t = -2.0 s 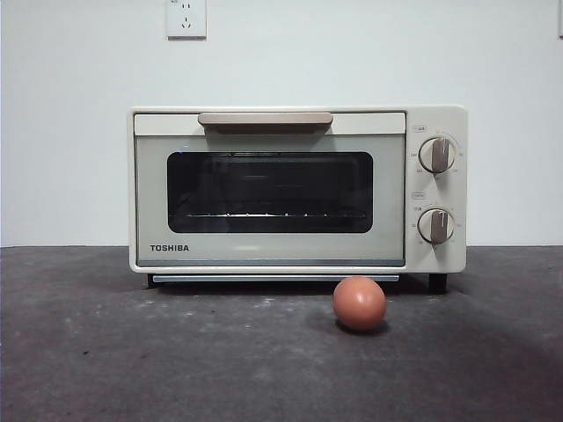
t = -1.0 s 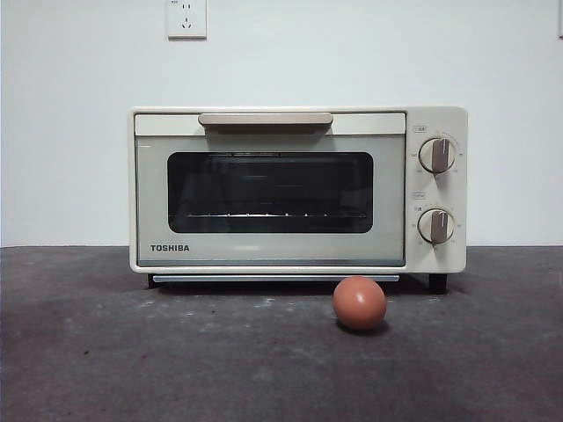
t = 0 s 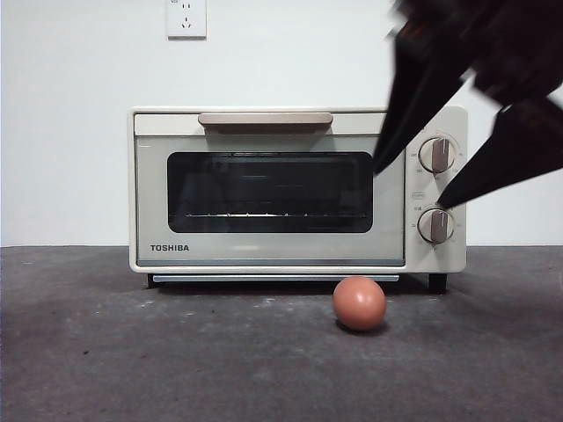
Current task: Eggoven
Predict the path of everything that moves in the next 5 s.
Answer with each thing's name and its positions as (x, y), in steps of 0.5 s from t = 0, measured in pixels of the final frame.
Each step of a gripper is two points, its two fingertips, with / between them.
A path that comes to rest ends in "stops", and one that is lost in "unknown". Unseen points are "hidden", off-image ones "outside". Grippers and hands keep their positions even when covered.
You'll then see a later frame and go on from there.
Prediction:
brown egg: (359, 303) (359, 303) (359, 303) (362, 287) (383, 169) (475, 54) hidden hidden hidden hidden (530, 0)
toaster oven door: (269, 189) (269, 189) (269, 189) (269, 189) (269, 189) (269, 189) (269, 189) (269, 189) (269, 192) (266, 208) (262, 283)
left gripper: outside outside outside outside (26, 41)/(27, 38) (155, 69)/(158, 63) (229, 97)/(233, 91) (239, 114)/(244, 110) (260, 121)/(265, 117) (284, 164)/(291, 158) (273, 108)/(280, 103)
right gripper: (375, 172)/(439, 204) (339, 264)/(406, 277) (323, 308)/(389, 313) (328, 299)/(383, 299) (329, 193)/(390, 197) outside outside outside outside outside outside

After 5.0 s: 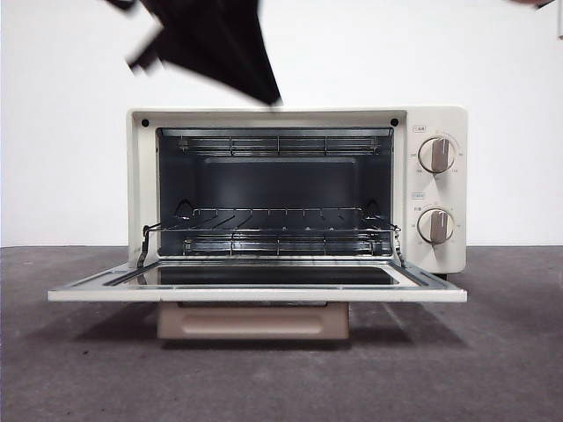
brown egg: (530, 0) (376, 65) (325, 156) (335, 198) (341, 205) (342, 206) (342, 207) (342, 207) (342, 207) (344, 205) (339, 189)
toaster oven door: (262, 287) (262, 287) (262, 287) (262, 287) (262, 287) (262, 287) (262, 287) (262, 287) (262, 287) (263, 283) (267, 206)
left gripper: (273, 105)/(280, 100) (105, 5)/(109, 2) (28, 13)/(31, 10) (9, 12)/(11, 9) (8, 11)/(11, 8) (8, 12)/(11, 8) (22, 50)/(25, 46) (61, 186)/(67, 179) (87, 295)/(93, 288) (104, 318)/(110, 309) (138, 237)/(143, 230)
right gripper: outside (339, 71)/(393, 87) (295, 161)/(345, 167) (307, 205)/(354, 207) (313, 217)/(357, 220) (311, 217)/(361, 221) (330, 149)/(382, 160) (387, 0)/(435, 25) outside outside outside

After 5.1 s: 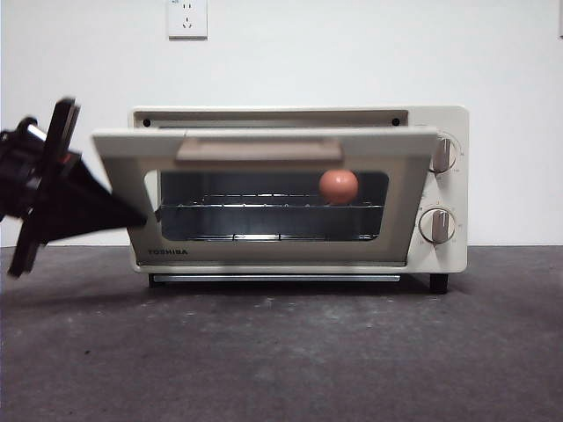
brown egg: (338, 186) (335, 194) stops
left gripper: (142, 225)/(147, 219) (145, 167)/(148, 162) (114, 111)/(117, 105) (46, 40)/(49, 33) (1, 11)/(3, 6) outside outside outside outside outside outside

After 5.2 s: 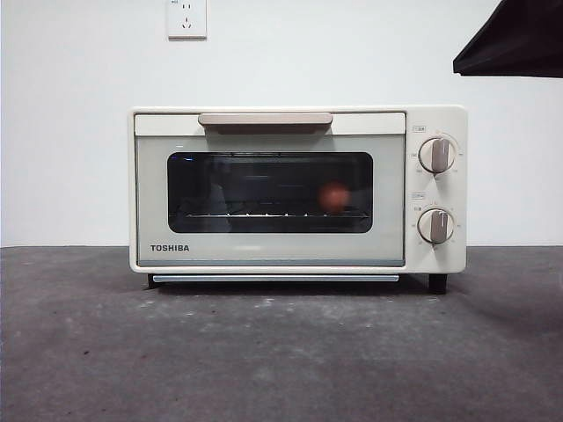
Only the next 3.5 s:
right gripper: (453, 65)/(460, 75) (455, 64)/(462, 74) (504, 39)/(511, 48) outside outside outside outside outside

